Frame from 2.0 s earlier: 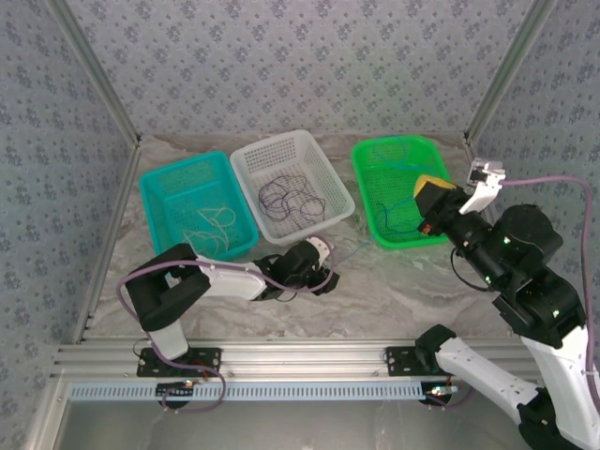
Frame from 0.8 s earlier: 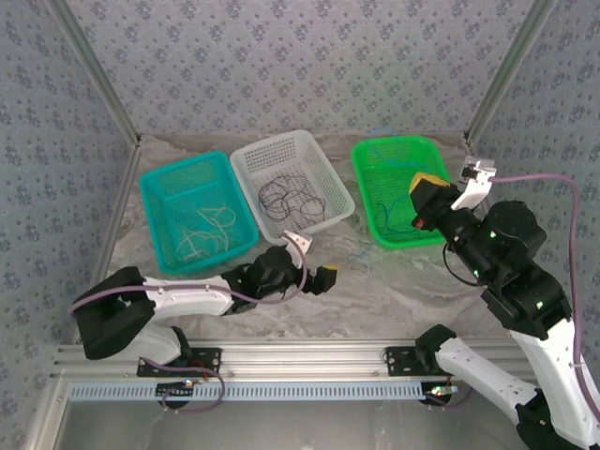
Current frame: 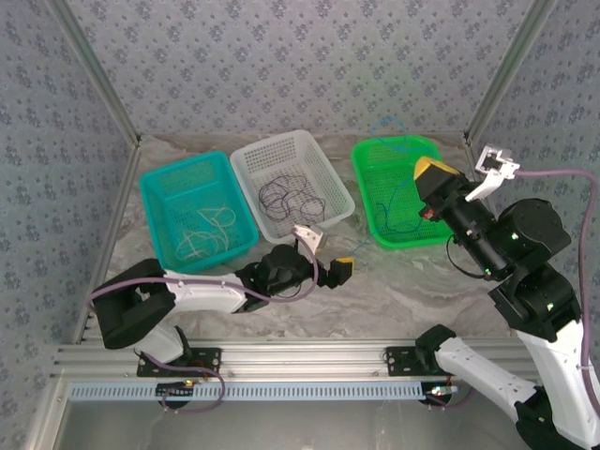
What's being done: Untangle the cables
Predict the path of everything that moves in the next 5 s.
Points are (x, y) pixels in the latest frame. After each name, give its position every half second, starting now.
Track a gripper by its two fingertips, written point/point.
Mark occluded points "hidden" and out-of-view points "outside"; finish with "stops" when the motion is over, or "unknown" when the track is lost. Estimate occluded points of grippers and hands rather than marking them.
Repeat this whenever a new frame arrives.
light blue cable: (391, 181) (392, 175) (394, 169) (397, 163) (401, 157) (409, 141) (422, 118) (434, 95) (430, 108) (416, 145) (406, 181)
robot's left gripper: (328, 242)/(352, 259) (332, 244)/(358, 261) (338, 229)/(368, 240) (334, 243)/(361, 255) (327, 247)/(355, 259) (335, 248)/(360, 263) (346, 235)/(373, 250) (366, 239)/(371, 242) (353, 254)/(354, 254) (343, 252)/(343, 252) (337, 253)/(337, 253)
robot's right gripper: (419, 160)/(420, 160) (419, 153)/(419, 153) (418, 150)/(418, 150) (462, 126)/(462, 126) (437, 110)/(438, 110) (435, 113)/(435, 113) (430, 108)/(430, 108) (456, 89)/(456, 89) (466, 76)/(466, 76) (438, 111)/(439, 112) (425, 165)/(439, 171)

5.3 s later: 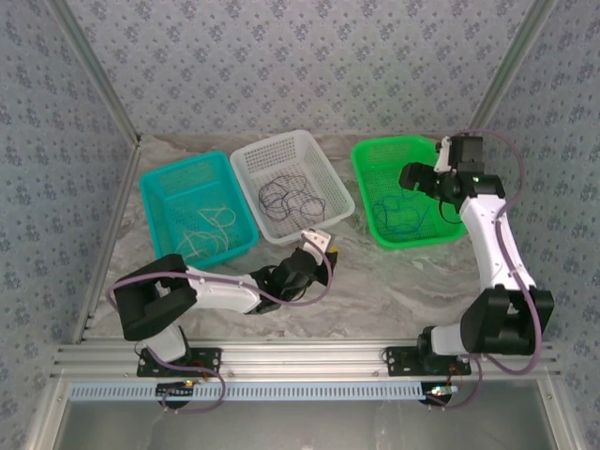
white cable: hidden (309, 278) (309, 278) (309, 278) (309, 278) (309, 278) (309, 278) (309, 278) (305, 281) (298, 271) (302, 261)
robot's left gripper: (334, 249)/(335, 249) (328, 246)/(329, 246) (324, 245)/(325, 246) (321, 244)/(323, 244) (321, 242)/(323, 242) (279, 237)/(297, 238) (254, 245)/(274, 245) (239, 253)/(262, 251) (234, 255)/(257, 253) (242, 255)/(265, 256) (268, 261)/(287, 268)
robot's right gripper: (405, 178)/(435, 187) (360, 237)/(380, 236) (336, 261)/(353, 257) (330, 255)/(346, 251) (337, 251)/(337, 251) (343, 249)/(343, 248) (319, 275)/(330, 270) (299, 291)/(311, 282) (295, 280)/(296, 279) (302, 258)/(302, 257) (312, 246)/(313, 246)

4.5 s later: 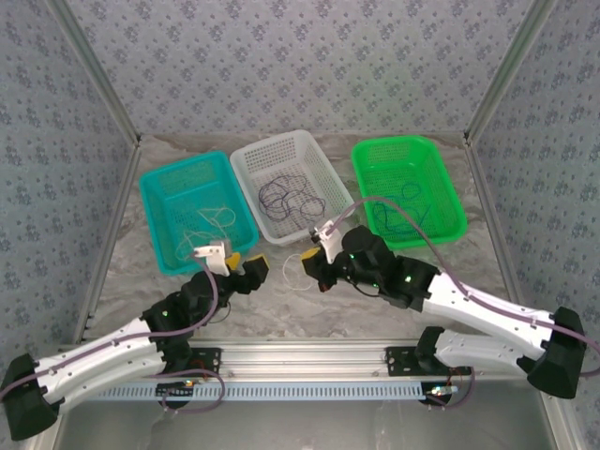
white cable: (298, 272) (302, 262) (304, 256) (300, 253) (298, 245) (298, 233) (300, 225) (303, 221) (307, 218) (270, 203) (222, 189)
robot's left gripper: (240, 255)/(263, 255) (267, 261)/(286, 268) (273, 257)/(291, 266) (277, 258)/(294, 266) (276, 251)/(289, 254) (265, 258)/(271, 259) (264, 262)/(264, 262) (279, 282)/(279, 282) (287, 291)/(287, 291) (250, 252)/(250, 252) (213, 246)/(213, 246)
robot's right gripper: (301, 259)/(301, 259) (311, 247)/(312, 247) (315, 240)/(316, 240) (311, 237)/(312, 237) (309, 239)/(310, 239) (315, 216)/(316, 216) (318, 200)/(318, 199) (325, 193)/(326, 193) (324, 193)/(325, 193) (285, 173)/(285, 173) (221, 158)/(222, 158)

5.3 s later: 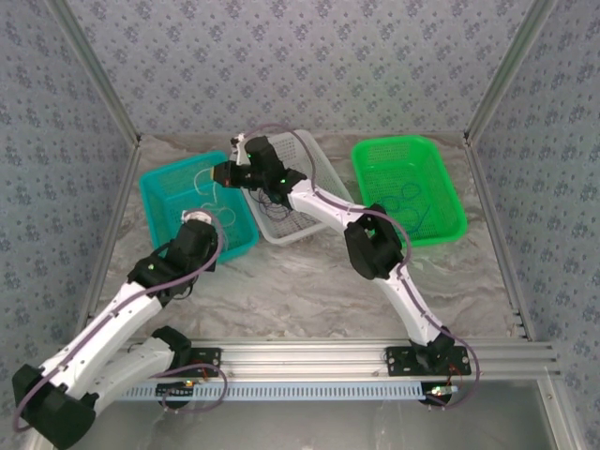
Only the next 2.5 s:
light blue cable: (397, 204) (397, 204) (397, 204) (396, 201) (394, 197) (393, 193)
white cable: (208, 190) (203, 210) (202, 219) stops
green plastic basket: (408, 191) (408, 191) (408, 191) (406, 187) (405, 183) (403, 178)
robot's left gripper: (200, 242)/(200, 242) (182, 242)/(211, 241) (175, 233)/(213, 230) (171, 227)/(208, 226) (174, 223)/(209, 223) (175, 218)/(208, 217)
robot's right gripper: (213, 172)/(214, 173) (202, 170)/(224, 174) (242, 189)/(270, 180) (387, 222)/(422, 220) (402, 209)/(436, 210) (402, 202)/(435, 202)

